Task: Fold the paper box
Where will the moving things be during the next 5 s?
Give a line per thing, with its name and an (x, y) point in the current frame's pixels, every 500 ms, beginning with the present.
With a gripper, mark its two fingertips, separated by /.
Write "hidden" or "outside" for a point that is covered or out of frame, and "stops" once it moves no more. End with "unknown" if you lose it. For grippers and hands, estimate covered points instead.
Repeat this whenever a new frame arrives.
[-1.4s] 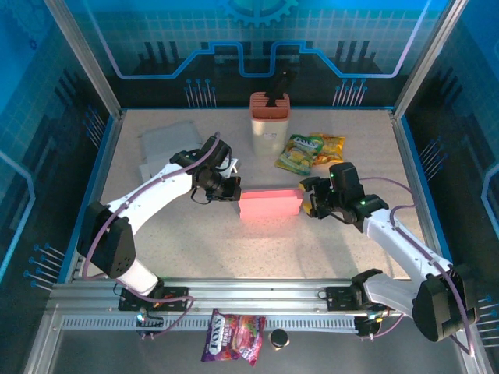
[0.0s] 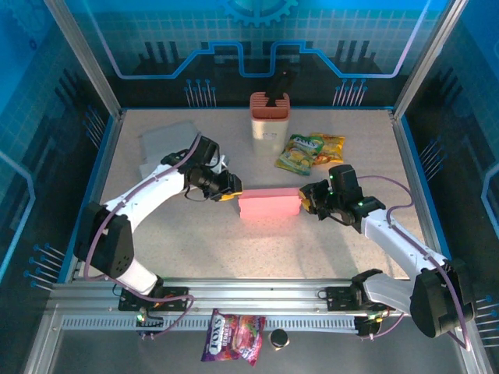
pink paper box: (270, 203) (271, 206) (273, 208) (275, 215) (275, 219) (295, 214) (327, 206) (345, 202) stops
robot's left gripper: (234, 196)/(241, 192) (237, 198)/(241, 196) (239, 200)/(242, 199) (238, 236)/(243, 235) (240, 226)/(251, 222) (256, 227)/(262, 225) (302, 219)/(305, 218) (312, 216)/(322, 212) (192, 165)/(202, 155) (155, 179)/(163, 171) (166, 191)/(174, 183)
robot's right gripper: (301, 194)/(303, 201) (301, 195)/(303, 201) (304, 199)/(307, 205) (313, 225)/(318, 230) (304, 220)/(314, 227) (303, 212)/(313, 217) (316, 204)/(327, 209) (326, 206)/(338, 212) (306, 201)/(319, 204) (282, 201)/(293, 207) (276, 201)/(288, 208)

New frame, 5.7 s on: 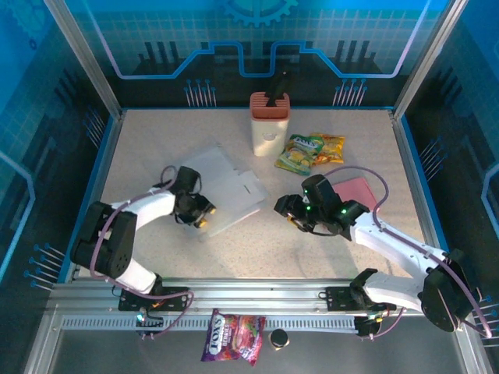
white paper box: (218, 190) (236, 198) (236, 198) (236, 198) (237, 198) (237, 197) (235, 192) (234, 181) (244, 185) (254, 190) (261, 194)
robot's left gripper: (205, 221)/(212, 213) (226, 220)/(233, 209) (196, 193)/(205, 184) (192, 198)/(201, 191) (192, 198)/(201, 191) (193, 198)/(203, 191) (194, 198)/(203, 191) (187, 174)/(198, 168) (178, 151)/(193, 149) (191, 178)/(204, 182) (208, 192)/(221, 200)
robot's right gripper: (277, 209)/(288, 218) (278, 216)/(288, 227) (268, 214)/(277, 224) (262, 215)/(270, 225) (262, 216)/(270, 226) (260, 213)/(266, 223) (260, 208)/(263, 212) (257, 193)/(258, 193) (257, 153)/(257, 153) (265, 153)/(265, 153) (266, 160)/(266, 161)

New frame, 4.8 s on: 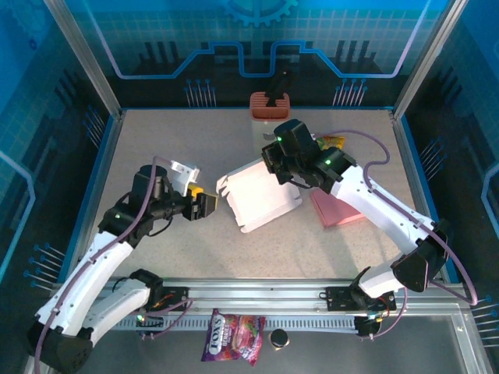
white paper box: (260, 192) (262, 197) (264, 201) (266, 205) (265, 205) (265, 205) (265, 204) (263, 204) (258, 205) (260, 206) (262, 206)
robot's left gripper: (203, 192)/(217, 199) (216, 195)/(227, 202) (222, 199)/(222, 200) (222, 195)/(222, 195) (222, 195)/(222, 195) (222, 197)/(222, 197) (222, 197)/(222, 197) (218, 195)/(225, 198) (185, 182)/(198, 181) (195, 211)/(203, 209) (211, 221)/(219, 222)
robot's right gripper: (266, 158)/(266, 159) (267, 162)/(267, 163) (263, 163)/(265, 171) (257, 162)/(259, 168) (256, 160)/(258, 166) (255, 161)/(257, 167) (254, 161)/(255, 165) (254, 163)/(254, 164) (240, 172)/(240, 172) (240, 184)/(240, 184) (242, 186)/(242, 187)

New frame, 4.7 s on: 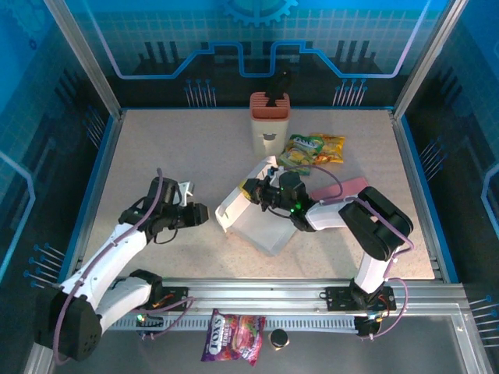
robot's left gripper: (200, 215)/(208, 214) (213, 219)/(221, 220) (219, 219)/(227, 221) (221, 217)/(227, 219) (223, 216)/(227, 217) (223, 213)/(228, 214) (220, 210)/(226, 210) (218, 207)/(223, 207) (226, 208)/(232, 209) (231, 214)/(237, 216) (229, 212)/(233, 213)
robot's right gripper: (240, 186)/(240, 186) (242, 186)/(242, 186) (243, 184)/(243, 184) (242, 182)/(242, 182) (242, 181)/(242, 181) (240, 180)/(240, 181) (240, 181)/(240, 182) (238, 178)/(238, 179) (250, 180)/(250, 181) stops

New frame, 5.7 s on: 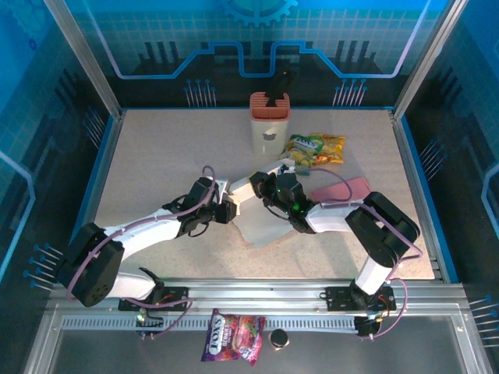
white paper box: (267, 203) (268, 203) (268, 203) (269, 203) (262, 204) (255, 206) (249, 209) (250, 208) (253, 203) stops
robot's left gripper: (229, 208)/(234, 209) (228, 205)/(234, 206) (230, 203)/(235, 203) (234, 199)/(234, 199) (231, 197)/(231, 197) (223, 193)/(223, 193) (216, 194)/(216, 194) (218, 192)/(218, 192) (223, 187)/(223, 187) stops
robot's right gripper: (250, 177)/(250, 177) (249, 177)/(250, 177) (250, 177)/(250, 177) (253, 175)/(253, 175) (251, 175)/(252, 179) (274, 164)/(280, 178) (301, 160)/(309, 169) (304, 180)/(310, 183) (296, 182)/(303, 183) (293, 177)/(298, 177) (292, 176)/(296, 175)

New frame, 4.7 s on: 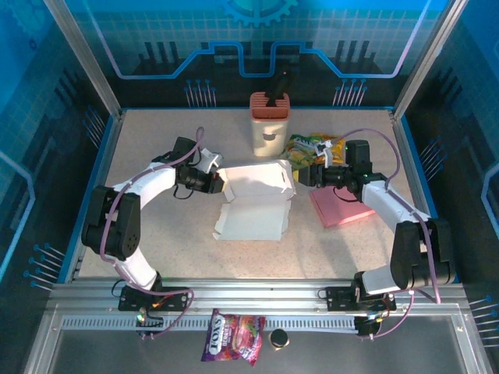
robot's left gripper: (224, 188)/(224, 188) (224, 189)/(224, 189) (224, 189)/(224, 189) (222, 192)/(222, 193) (224, 194)/(224, 194) (229, 194)/(229, 194) (230, 194)/(230, 194) (231, 193)/(231, 193) stops
robot's right gripper: (294, 175)/(298, 174) (287, 180)/(291, 179) (281, 177)/(286, 175) (278, 181)/(283, 179) (283, 185)/(284, 185) (287, 189)/(288, 189) (285, 187)/(290, 186) (290, 183)/(291, 183) (292, 186)/(292, 186) (292, 188)/(292, 188) (292, 191)/(293, 191)

